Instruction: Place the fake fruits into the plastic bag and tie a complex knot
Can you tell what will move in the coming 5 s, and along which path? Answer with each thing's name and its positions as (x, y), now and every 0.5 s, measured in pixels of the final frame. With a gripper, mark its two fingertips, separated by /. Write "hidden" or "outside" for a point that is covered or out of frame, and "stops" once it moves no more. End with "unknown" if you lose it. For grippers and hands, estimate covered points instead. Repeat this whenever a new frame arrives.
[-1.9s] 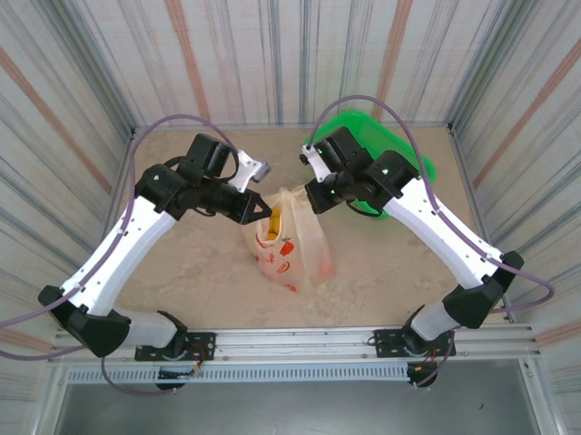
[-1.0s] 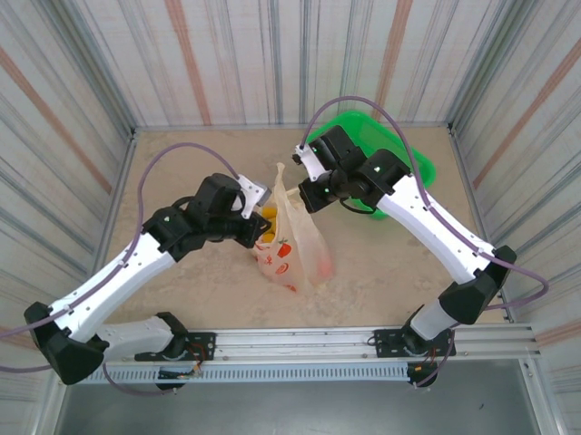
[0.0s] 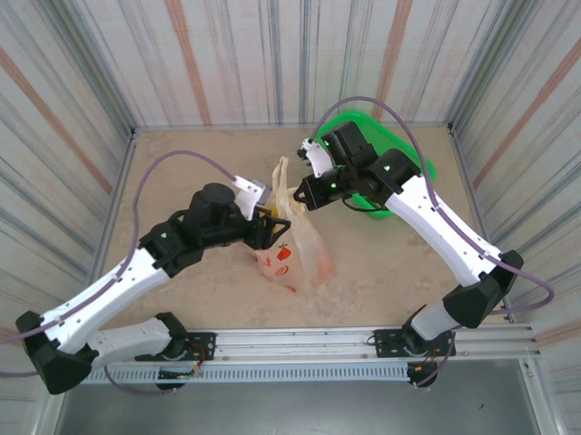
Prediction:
translucent plastic bag: (292, 239) (290, 236) (292, 231) (299, 234) (301, 238) (301, 238) (309, 239) (316, 240) (295, 244) (292, 243) (291, 240)
robot's left gripper: (271, 215)/(288, 224) (287, 197)/(287, 197) (285, 193)/(285, 193) (272, 187)/(279, 198) (270, 182)/(282, 198) (259, 182)/(274, 197) (256, 178)/(272, 195) (277, 169)/(291, 198) (284, 175)/(289, 184) (278, 188)/(278, 188) (279, 190)/(279, 190)
robot's right gripper: (296, 198)/(296, 198) (301, 199)/(301, 199) (302, 194)/(302, 194) (312, 199)/(313, 198) (336, 191)/(352, 183) (319, 191)/(333, 180) (310, 155)/(310, 155) (274, 169)/(274, 169) (266, 171)/(266, 171) (290, 188)/(307, 173) (319, 193)/(329, 183)

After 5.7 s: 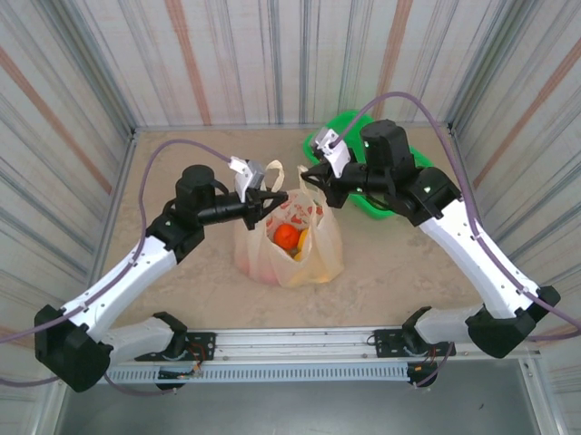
robot's left gripper: (285, 196)/(286, 198) (292, 200)/(295, 207) (293, 196)/(299, 210) (291, 195)/(302, 208) (278, 199)/(289, 211) (286, 205)/(301, 224) (278, 197)/(278, 197) (298, 215)/(298, 216) (292, 204)/(298, 214) (294, 206)/(299, 219) (297, 203)/(301, 217)
robot's right gripper: (303, 177)/(303, 177) (294, 194)/(294, 194) (285, 201)/(285, 201) (294, 200)/(294, 200) (295, 201)/(295, 201) (305, 196)/(305, 196) (314, 205)/(314, 205) (295, 205)/(295, 205) (280, 201)/(280, 201) (277, 201)/(277, 200) (270, 203)/(270, 203)

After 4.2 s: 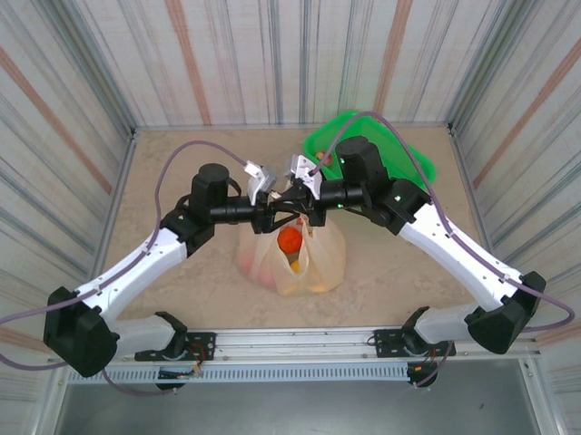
robot's left gripper: (292, 203)/(299, 214) (295, 207)/(299, 221) (298, 204)/(301, 213) (298, 209)/(298, 209) (296, 209)/(297, 210) (297, 215)/(297, 215) (299, 215)/(299, 215) (299, 220)/(299, 220) (298, 219)/(298, 219) (298, 220)/(298, 220) (294, 213)/(300, 222)
robot's right gripper: (276, 203)/(276, 203) (279, 200)/(279, 200) (268, 198)/(268, 198) (272, 205)/(278, 188) (301, 185)/(312, 172) (293, 184)/(293, 184) (302, 183)/(302, 183) (300, 188)/(300, 188) (299, 248)/(299, 247) (300, 234)/(300, 234) (301, 229)/(301, 229)

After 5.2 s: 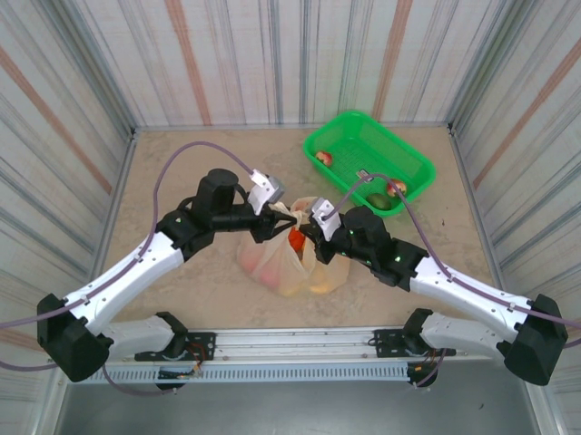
translucent plastic bag: (294, 251) (294, 251) (294, 251) (295, 251) (295, 253) (295, 253) (295, 254) (295, 255) (296, 259) (297, 266) (298, 265)
robot's left gripper: (289, 212)/(296, 221) (284, 211)/(294, 227) (294, 216)/(295, 217) (291, 218)/(291, 218) (291, 222)/(292, 222) stops
robot's right gripper: (301, 228)/(301, 228) (301, 228)/(301, 228) (295, 232)/(295, 232) (316, 214)/(321, 203) (306, 236)/(307, 222) (310, 227)/(311, 214) (301, 233)/(301, 221) (292, 236)/(292, 231) (298, 243)/(298, 233) (289, 253)/(289, 244) (289, 239)/(289, 239)

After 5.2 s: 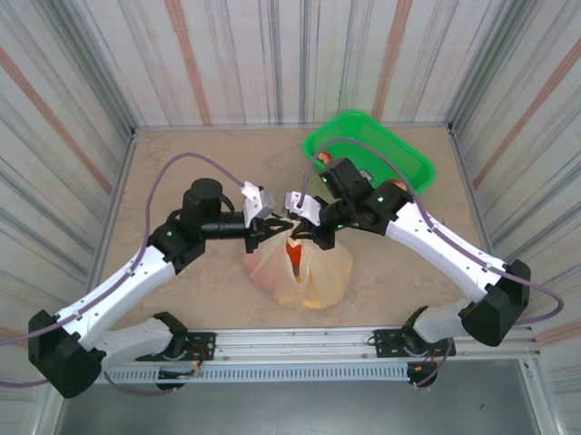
translucent plastic bag: (299, 264) (298, 254) (297, 244) (294, 243) (290, 243) (285, 243) (277, 241) (266, 230) (261, 234) stops
robot's left gripper: (291, 225)/(291, 225) (291, 225)/(291, 225) (280, 216)/(288, 237) (259, 215)/(263, 232) (270, 199)/(277, 199) (272, 216)/(273, 215) (256, 213)/(259, 209) (235, 205)/(242, 203) (236, 206)/(246, 202) (248, 208)/(250, 204) (245, 203)/(245, 203)
robot's right gripper: (293, 236)/(293, 236) (292, 221)/(292, 221) (297, 206)/(297, 206) (293, 205)/(293, 205) (288, 208)/(288, 208) (280, 203)/(280, 203) (272, 211)/(272, 211) (254, 193)/(253, 193) (245, 206)/(245, 206) (242, 213)/(242, 213) (242, 212)/(242, 212)

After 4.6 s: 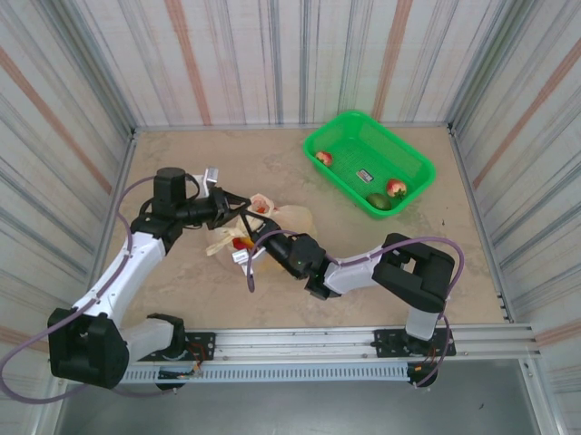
robot's left gripper: (249, 206)/(251, 203) (245, 202)/(245, 202) (237, 200)/(239, 197) (240, 203)/(243, 201) (250, 200)/(253, 198) (248, 202)/(252, 200) (254, 204)/(254, 203) (249, 202)/(249, 202) (246, 200)/(246, 200) (242, 196)/(242, 196) (240, 197)/(240, 197)
robot's right gripper: (243, 213)/(242, 213) (242, 212)/(242, 212) (244, 213)/(244, 213) (244, 213)/(244, 213) (244, 213)/(244, 213) (244, 213)/(244, 213) (244, 213)/(244, 213) (244, 212)/(244, 212) (246, 215)/(244, 213) (247, 220)/(244, 213) (258, 248)/(256, 229)

